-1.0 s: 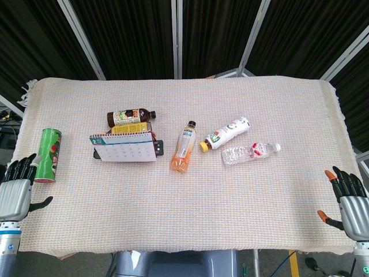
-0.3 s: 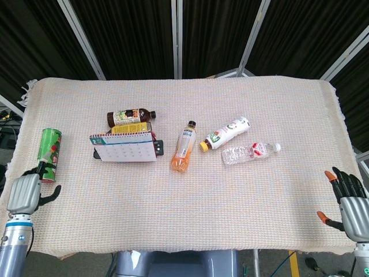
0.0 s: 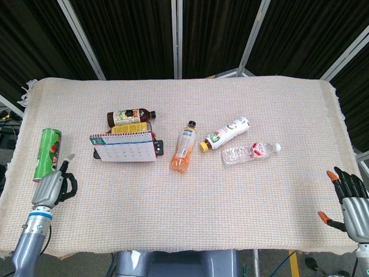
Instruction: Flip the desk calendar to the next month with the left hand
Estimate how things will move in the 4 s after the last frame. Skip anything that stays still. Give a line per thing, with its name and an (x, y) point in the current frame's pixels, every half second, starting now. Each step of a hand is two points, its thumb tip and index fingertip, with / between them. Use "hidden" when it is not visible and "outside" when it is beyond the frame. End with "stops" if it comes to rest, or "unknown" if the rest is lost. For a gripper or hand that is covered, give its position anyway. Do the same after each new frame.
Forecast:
left robot hand: (67, 175)/(74, 155) (93, 177)/(97, 159) (100, 176)/(104, 158) (109, 169)/(112, 152) (118, 159)/(121, 144) (113, 144)/(113, 128) (112, 160)/(110, 119) (106, 163)/(104, 123) (101, 154)/(96, 114)

